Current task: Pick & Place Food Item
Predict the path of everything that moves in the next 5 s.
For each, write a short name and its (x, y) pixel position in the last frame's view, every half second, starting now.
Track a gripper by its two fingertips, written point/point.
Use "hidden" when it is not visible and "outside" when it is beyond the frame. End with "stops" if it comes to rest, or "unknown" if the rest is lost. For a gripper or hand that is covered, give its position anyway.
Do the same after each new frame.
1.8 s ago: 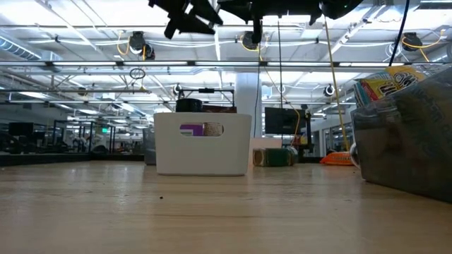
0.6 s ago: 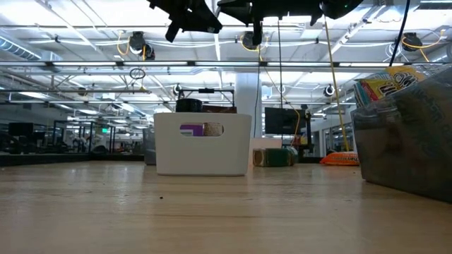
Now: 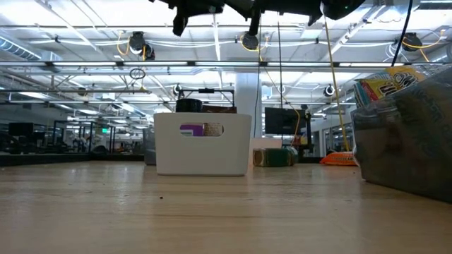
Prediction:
gray plastic fork: hidden hidden hidden hidden hidden hidden (213, 12) (217, 32) stops
robot's left gripper: (223, 9)/(224, 5) outside (207, 9)/(207, 4) (209, 11)/(209, 7) (209, 12)/(209, 5) (215, 11)/outside (213, 25)/(216, 10) (217, 31)/(224, 24) (214, 40)/(222, 39) (215, 41)/(218, 41) (216, 42)/(217, 41)
robot's right gripper: outside outside outside outside outside outside (233, 12)/(233, 12) (237, 29)/(237, 29) stops

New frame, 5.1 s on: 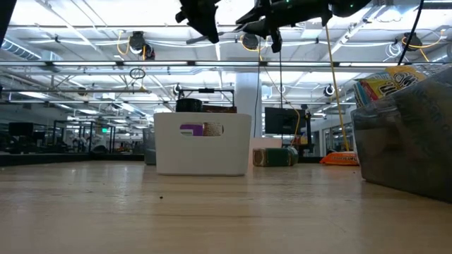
gray plastic fork: (216, 34) (186, 58) (186, 76) (181, 108) hidden hidden hidden hidden hidden hidden hidden
robot's left gripper: (217, 42)/(218, 42) (187, 63)/(188, 63) (190, 82)/(191, 81) (178, 115)/(179, 114) (176, 133)/(177, 132) (180, 140)/(181, 139) (180, 148)/(182, 148) (181, 148)/(188, 146) (181, 123)/(191, 118) (175, 19)/(175, 5) outside
robot's right gripper: (238, 24)/(240, 28) (248, 14)/(251, 27) (282, 23)/(284, 36) (300, 36)/(300, 50) (300, 34)/(300, 48) (300, 36)/(300, 50) (300, 36)/(300, 50) (300, 36)/(300, 50) (300, 36)/(300, 50) (300, 36)/(300, 50) (294, 43)/(295, 56)

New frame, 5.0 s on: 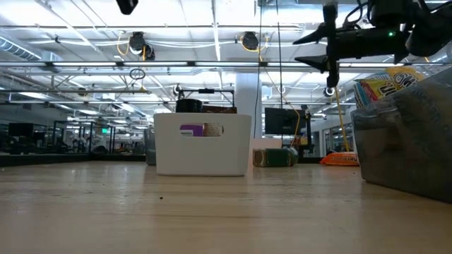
robot's left gripper: outside outside (209, 6)/outside outside outside (222, 18)/(222, 1) (218, 19)/(215, 3) (216, 14)/outside (215, 15)/outside stops
robot's right gripper: (294, 43)/(295, 56) (279, 42)/(280, 58) outside/(286, 10) (288, 18)/(283, 34) (317, 55)/(319, 67) (377, 78)/(388, 86) (364, 92)/(378, 100) (372, 102)/(402, 112) (375, 140)/(410, 149) (376, 165)/(412, 171) (374, 167)/(410, 172)

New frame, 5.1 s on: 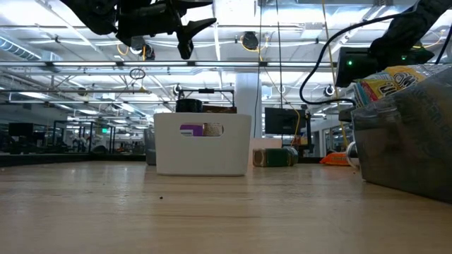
clear spice jar with tan powder: (370, 157) (371, 157) (325, 109) (282, 34) (279, 8) (290, 11) (300, 14) (301, 22) (297, 24) stops
robot's left gripper: (215, 18)/(211, 1) (216, 19)/(211, 2) (217, 22)/(214, 6) (217, 35)/(217, 19) (219, 22)/(217, 0) (241, 26)/outside (287, 16)/outside (288, 32)/outside (284, 37)/outside (284, 35)/(292, 0) (284, 34)/(291, 3)
robot's right gripper: (376, 168)/(411, 172) (383, 169)/(412, 172) (320, 123)/(338, 133) (268, 23)/(275, 38) (262, 8)/(266, 22) (271, 6)/(270, 20) (307, 26)/(299, 39) (308, 37)/(302, 46) (304, 34)/(298, 44) stops

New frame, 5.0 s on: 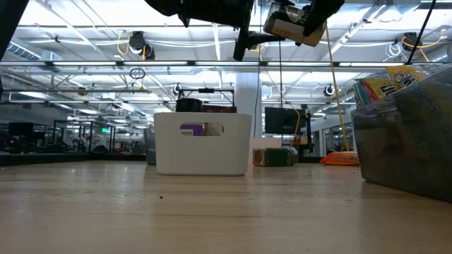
clear spice jar with tan powder: (295, 23) (289, 23) (279, 4) (270, 0) hidden hidden hidden hidden hidden hidden hidden
robot's left gripper: (284, 34)/(291, 3) (279, 33)/(284, 4) (272, 8)/outside outside outside outside outside outside stops
robot's right gripper: (302, 33)/(296, 43) (302, 15)/(296, 29) outside outside outside outside outside outside outside outside outside

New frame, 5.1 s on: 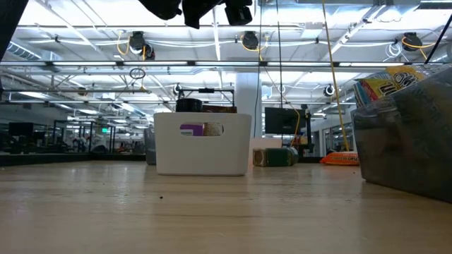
clear spice jar with tan powder: hidden hidden hidden hidden hidden (223, 50) (220, 78) (218, 100) (223, 114) (225, 125) (227, 135)
white plastic bin: (203, 144) (203, 144) (203, 144) (203, 144) (203, 144) (203, 144) (203, 144) (203, 144) (207, 144) (214, 144) (220, 145)
robot's right gripper: outside outside outside outside outside (234, 27)/(229, 49) (231, 54)/(225, 71) (228, 75)/(224, 89) (237, 96)/(232, 107) (240, 111)/(235, 118) (236, 110)/(231, 118)

